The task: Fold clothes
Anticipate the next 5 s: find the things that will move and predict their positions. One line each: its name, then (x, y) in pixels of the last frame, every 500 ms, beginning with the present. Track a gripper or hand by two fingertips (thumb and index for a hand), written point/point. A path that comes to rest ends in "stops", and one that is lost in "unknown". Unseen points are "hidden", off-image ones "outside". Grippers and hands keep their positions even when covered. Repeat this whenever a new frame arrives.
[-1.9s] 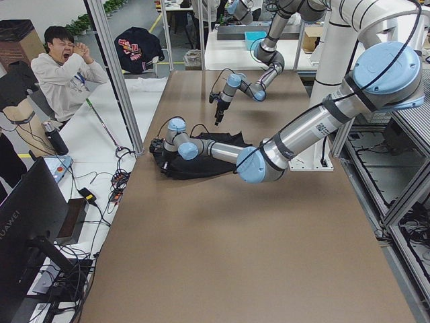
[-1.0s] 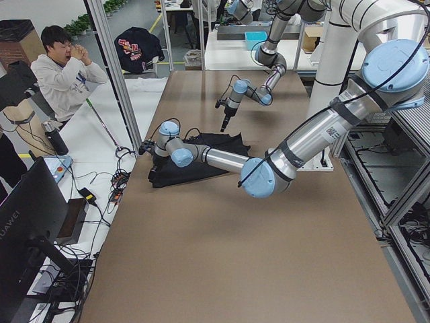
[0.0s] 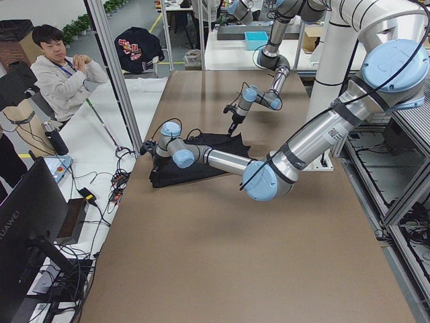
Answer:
black T-shirt: (200, 157) (201, 157) (204, 157) (209, 156) (209, 156) (210, 156) (210, 156) (210, 156) (211, 156) (212, 154) (212, 153)
right gripper: (228, 137)/(229, 135) (232, 135)/(232, 133) (238, 133)/(239, 132) (244, 133)/(245, 132) (239, 132)/(240, 130) (233, 133)/(236, 131) (230, 139)/(233, 138) (227, 140)/(230, 140) (223, 141)/(226, 141) (220, 137)/(222, 137) (225, 135)/(228, 135)
hand on the left: (78, 59)/(80, 56) (82, 71)/(84, 71) (85, 80)/(88, 83) (86, 82)/(88, 85) (84, 81)/(87, 84) (84, 81)/(86, 83) (84, 79)/(86, 80) (81, 74)/(84, 74) (79, 69)/(81, 68) stops
hand on the right: (79, 59)/(75, 57) (76, 63)/(74, 65) (75, 66)/(75, 72) (76, 68)/(78, 74) (77, 67)/(79, 73) (79, 66)/(81, 71) (82, 65)/(85, 71) (82, 63)/(84, 69) (81, 61)/(82, 66) stops

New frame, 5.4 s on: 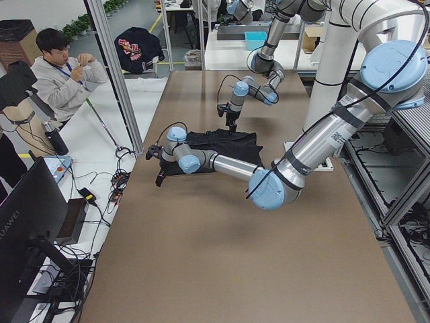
right gripper: (230, 135)/(234, 135) (235, 136)/(239, 136) (240, 137)/(244, 137) (240, 135)/(244, 134) (243, 133)/(247, 133) (248, 133)/(251, 132) (249, 134)/(252, 133) (246, 136)/(250, 135) (245, 137)/(248, 136) (247, 136)/(250, 136) (249, 135)/(251, 135)
hand on the left: (79, 68)/(81, 67) (78, 67)/(81, 66) (77, 66)/(80, 65) (76, 66)/(78, 65) (64, 57)/(68, 54) (48, 42)/(52, 38) (40, 35)/(46, 30) (42, 33)/(48, 29) (43, 33)/(50, 28) (45, 33)/(51, 29) (46, 34)/(53, 29)

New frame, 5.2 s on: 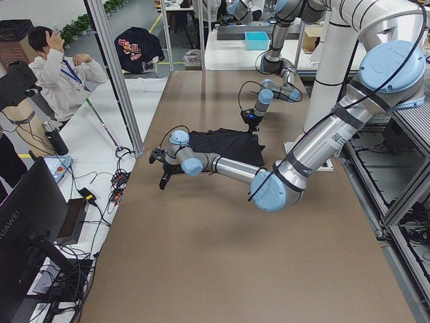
left gripper: (161, 190)/(162, 186) (162, 189)/(163, 185) (176, 183)/(177, 179) (193, 177)/(194, 173) (229, 176)/(229, 171) (264, 174)/(263, 170) (269, 171)/(267, 166) (268, 169)/(267, 165) stops
right gripper: (250, 135)/(251, 135) (256, 133)/(258, 133) (249, 131)/(250, 130) (242, 129)/(244, 127) (240, 128)/(242, 126) (238, 128)/(240, 125) (238, 128)/(240, 125) (237, 128)/(240, 125) (237, 128)/(239, 125) (237, 128)/(239, 125) (241, 129)/(243, 127)
hand on the left: (47, 34)/(54, 30) (58, 44)/(61, 41) (65, 54)/(69, 52) (71, 63)/(74, 61) (69, 62)/(72, 60) (67, 61)/(70, 59) stops
hand on the right: (77, 60)/(75, 65) (77, 59)/(75, 63) (76, 58)/(74, 62) (76, 58)/(74, 61) (74, 57)/(72, 60) (73, 56)/(70, 59) stops

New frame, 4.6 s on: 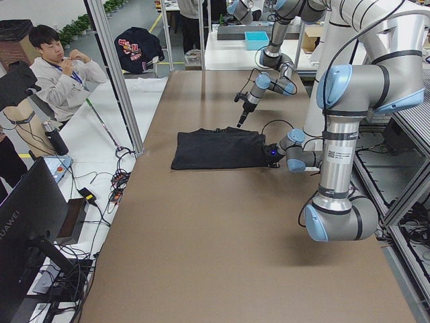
left gripper: (267, 166)/(267, 165) (267, 166)/(267, 165) (267, 166)/(267, 165) (267, 166)/(267, 165) (267, 166)/(267, 165) (267, 166)/(267, 165) (268, 162)/(268, 160) (271, 145)/(271, 144) (266, 136)/(266, 135) (246, 138)/(246, 137) (227, 140)/(227, 139)
right gripper: (237, 128)/(239, 125) (242, 130)/(244, 127) (247, 132)/(249, 130) (252, 134)/(254, 132) (253, 134)/(254, 132) (254, 133)/(255, 131) (256, 130)/(256, 128) (260, 120)/(260, 119) (256, 114)/(257, 112) (239, 113)/(240, 112) (223, 112)/(224, 111)

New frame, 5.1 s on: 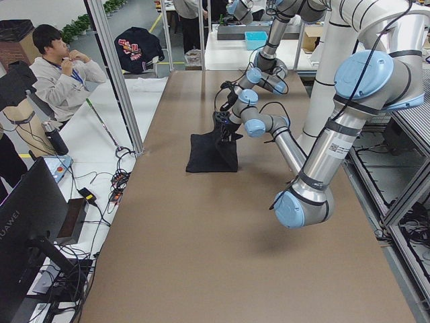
left gripper: (222, 141)/(222, 139) (209, 152)/(209, 150) (196, 161)/(196, 160) (193, 160)/(193, 159) (192, 160)/(192, 158) stops
right gripper: (219, 112)/(220, 111) (206, 122)/(207, 121) (195, 131)/(195, 129) (194, 131)/(195, 130) (198, 131)/(199, 129) (203, 131)/(204, 128) (204, 131)/(206, 129) (203, 132)/(204, 130) (201, 132)/(203, 129) (199, 128)/(200, 126) (206, 133)/(208, 130)
hand on the right: (72, 56)/(69, 58) (72, 56)/(69, 58) (72, 56)/(69, 58) (72, 56)/(69, 58) (72, 55)/(69, 57) (72, 54)/(70, 56) (72, 53)/(70, 54) (72, 51)/(69, 50) stops

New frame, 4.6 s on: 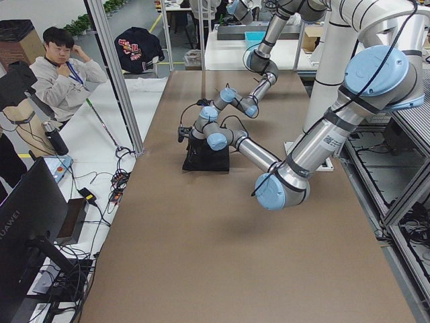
left gripper: (189, 161)/(189, 158) (189, 161)/(189, 158) (189, 161)/(189, 158) (189, 161)/(189, 158) (189, 161)/(189, 158) (189, 161)/(189, 158) (189, 161)/(189, 158) (190, 163)/(191, 160) (196, 164)/(196, 161) (207, 162)/(207, 158) (218, 160)/(218, 156)
right gripper: (198, 127)/(200, 124) (209, 135)/(210, 133) (209, 135)/(210, 133) (209, 135)/(211, 133) (210, 135)/(211, 134) (208, 133)/(208, 132) (204, 130)/(205, 128) (195, 127)/(196, 126) (189, 126)/(190, 124) stops
hand on the left: (62, 66)/(65, 64) (62, 66)/(65, 64) (65, 65)/(68, 63) (69, 61)/(73, 59) (74, 57)/(77, 54) (75, 57)/(79, 54) (75, 58)/(79, 56) stops
hand on the right: (73, 50)/(70, 46) (72, 50)/(69, 47) (74, 52)/(72, 49) (76, 54)/(73, 52) (77, 56)/(74, 56) (78, 58)/(74, 58) (79, 58)/(74, 60) (78, 59)/(74, 60) (78, 58)/(74, 59) (77, 56)/(74, 56) (77, 54)/(74, 54)

